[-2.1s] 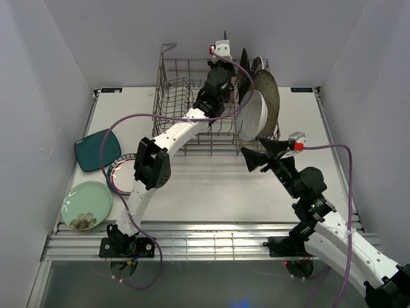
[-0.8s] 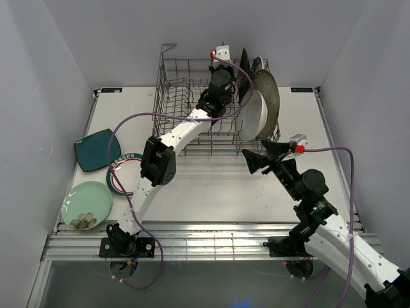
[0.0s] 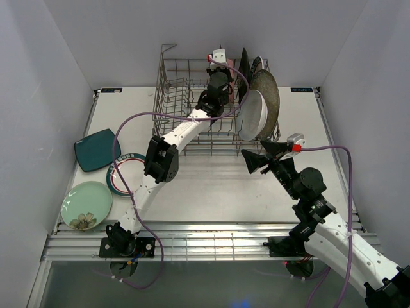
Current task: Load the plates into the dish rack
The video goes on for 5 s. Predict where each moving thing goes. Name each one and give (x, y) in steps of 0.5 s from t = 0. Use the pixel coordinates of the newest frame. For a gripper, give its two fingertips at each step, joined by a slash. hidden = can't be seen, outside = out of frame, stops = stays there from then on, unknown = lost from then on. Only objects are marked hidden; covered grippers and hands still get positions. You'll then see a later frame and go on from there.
robot's left gripper: (221, 63)/(223, 63) (222, 64)/(224, 64) (223, 70)/(225, 70) (217, 66)/(234, 66) (206, 70)/(228, 71) (180, 77)/(205, 81) (147, 96)/(174, 102) (127, 127)/(153, 131) (114, 137)/(141, 138) (97, 142)/(125, 138) (96, 142)/(124, 138)
robot's right gripper: (242, 149)/(260, 140) (242, 149)/(260, 140) (242, 150)/(259, 141) (242, 150)/(259, 141) (241, 150)/(259, 141) (241, 150)/(258, 141) (236, 153)/(252, 143) (219, 162)/(231, 149) (195, 158)/(204, 150) (171, 170)/(181, 167) (165, 176)/(175, 178)

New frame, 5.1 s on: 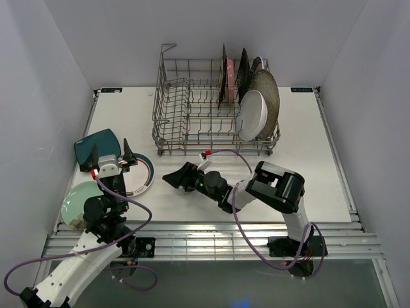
white plate with teal and red rim: (130, 175) (130, 175) (129, 175) (128, 175) (127, 175) (133, 174) (137, 170) (138, 164) (141, 152) (148, 133) (154, 114)
robot's left gripper: (96, 142)/(124, 138) (94, 143)/(122, 137) (91, 143)/(120, 137) (88, 145)/(116, 138) (87, 145)/(116, 138) (87, 145)/(116, 138) (86, 146)/(115, 138) (87, 146)/(115, 138) (87, 146)/(115, 138) (84, 147)/(113, 139) (83, 148)/(111, 141)
robot's right gripper: (163, 176)/(173, 178) (149, 176)/(158, 180) (140, 176)/(150, 181) (141, 181)/(148, 183) (145, 184)/(145, 184) (150, 185)/(150, 185) (155, 181)/(155, 181) (155, 171)/(156, 171) (162, 159)/(162, 159) (165, 151)/(166, 150) (169, 131)/(170, 131)

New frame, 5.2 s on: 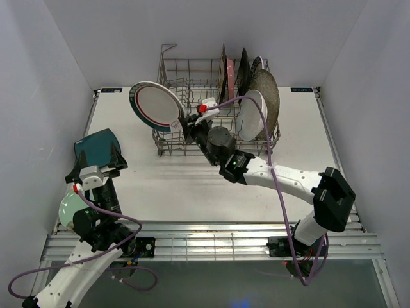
white plate with teal and red rim: (157, 107) (174, 85) (191, 64) (203, 58) (211, 58) (213, 66) (211, 72) (210, 71) (211, 65) (208, 69) (211, 70)
robot's right gripper: (181, 118)/(181, 117) (213, 88)/(213, 88) (212, 75)/(212, 76) (216, 70)/(216, 70) (223, 73)/(223, 73) (223, 77)/(223, 77) (219, 84)/(220, 84) (218, 83)/(218, 83) (218, 76)/(219, 76) (214, 82)/(215, 82) (217, 84)/(218, 84)

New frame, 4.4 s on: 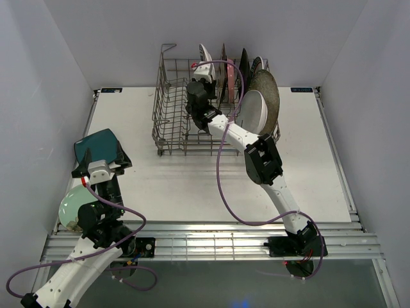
robot's right gripper: (215, 81)/(215, 81) (217, 84)/(217, 84) (218, 83)/(218, 83) (216, 86)/(217, 86) (214, 91)/(215, 91) (217, 86)/(218, 86) stops

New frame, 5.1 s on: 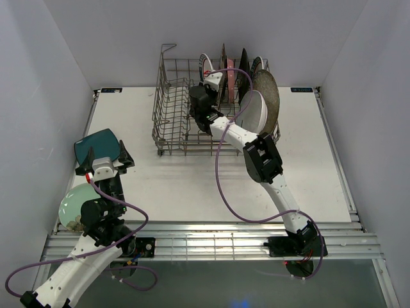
robot's left gripper: (92, 145)/(120, 139) (92, 145)/(120, 139) (92, 145)/(120, 139) (92, 145)/(120, 139) (92, 145)/(120, 139) (92, 145)/(120, 139) (93, 145)/(121, 139) (109, 124)/(137, 123) (146, 73)/(174, 79) (187, 58)/(209, 64) (188, 59)/(209, 61)
robot's right gripper: (215, 88)/(218, 89) (210, 89)/(219, 92) (200, 91)/(216, 91) (204, 82)/(220, 80) (206, 71)/(222, 69) (204, 68)/(220, 66) (201, 68)/(216, 66) (202, 77)/(219, 73) (234, 77)/(256, 72) (250, 101)/(272, 97) (263, 122)/(285, 120)

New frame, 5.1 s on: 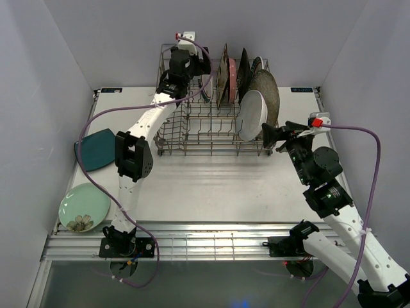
white plate with teal and red rim: (205, 80) (205, 80) (205, 80) (205, 80) (205, 80) (205, 80) (206, 80) (208, 80) (211, 75) (218, 51) (212, 53)
robot's left gripper: (189, 59)/(209, 60) (198, 71)/(215, 70) (201, 76)/(215, 75) (206, 79)/(215, 78) (212, 78)/(216, 78) (212, 78)/(213, 78) (211, 77)/(212, 77) (212, 78)/(213, 78) (214, 77)/(215, 77) (218, 54)/(218, 54) (208, 53)/(208, 53)

